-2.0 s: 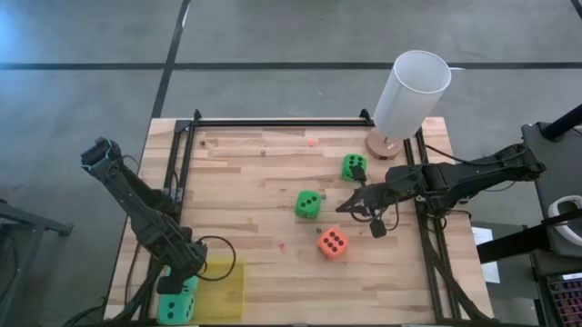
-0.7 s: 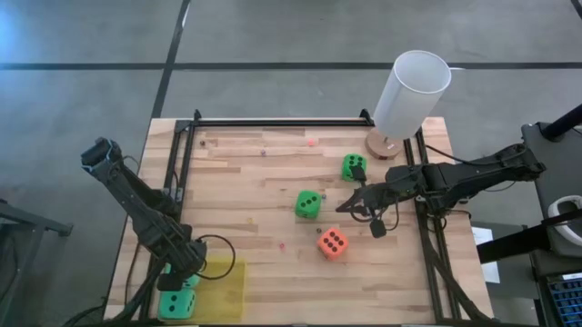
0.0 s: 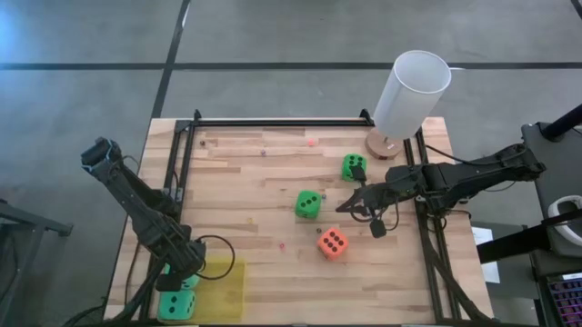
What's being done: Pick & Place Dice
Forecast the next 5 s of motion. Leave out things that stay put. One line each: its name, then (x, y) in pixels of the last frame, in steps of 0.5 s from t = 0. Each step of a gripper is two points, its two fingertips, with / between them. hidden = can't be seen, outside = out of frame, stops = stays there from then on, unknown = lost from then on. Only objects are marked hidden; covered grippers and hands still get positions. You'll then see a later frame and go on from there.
robot's left gripper: (181, 255)/(176, 281) (183, 254)/(178, 280) (183, 255)/(179, 281) (184, 253)/(179, 279) (183, 254)/(178, 280) (181, 253)/(176, 279) (184, 256)/(179, 282) (208, 265)/(201, 291) (207, 273)/(200, 298) (199, 274)/(196, 298) (194, 273)/(192, 297)

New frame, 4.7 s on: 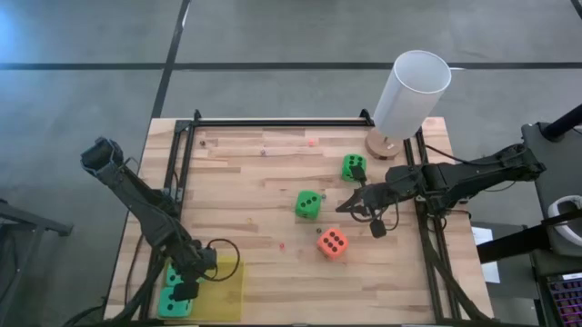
green foam die: (308, 204) (308, 204) (308, 204) (308, 204) (308, 204) (308, 204) (308, 204) (308, 204) (308, 204) (302, 204) (284, 204)
robot's left gripper: (196, 274)/(194, 298) (195, 273)/(194, 297) (223, 256)/(225, 281) (246, 233)/(248, 259) (256, 229)/(257, 256) stops
robot's right gripper: (337, 211)/(337, 211) (337, 211)/(337, 211) (337, 211)/(337, 211) (337, 211)/(337, 211) (337, 211)/(337, 211) (337, 211)/(337, 211) (333, 213)/(333, 213) (318, 197)/(318, 197) (327, 200)/(327, 200) (318, 205)/(318, 205) (296, 203)/(296, 203)

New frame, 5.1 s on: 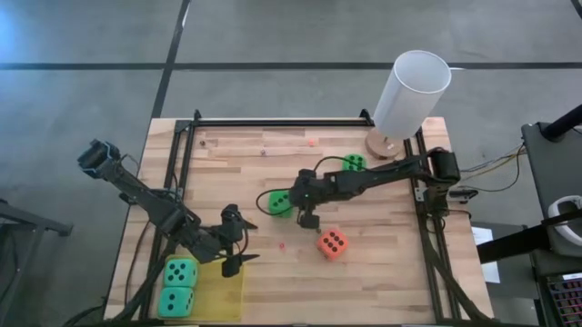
robot's left gripper: (258, 229)/(259, 256) (258, 228)/(259, 255) (257, 228)/(259, 255) (258, 228)/(259, 255) (258, 228)/(259, 255) (261, 220)/(262, 247) (271, 198)/(270, 223) (278, 191)/(277, 216) (283, 188)/(283, 212) (282, 191)/(282, 213) (277, 191)/(278, 213)
robot's right gripper: (294, 203)/(294, 203) (305, 198)/(305, 198) (328, 201)/(328, 201) (330, 202)/(330, 202) (327, 205)/(327, 202) stops

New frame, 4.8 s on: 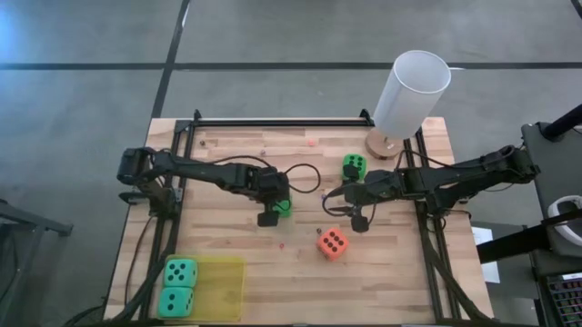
green foam die: (279, 203) (279, 206) (279, 208) (279, 209) (279, 211) (280, 215) stops
robot's left gripper: (278, 191)/(278, 213) (278, 193)/(278, 216) (279, 200)/(279, 223) stops

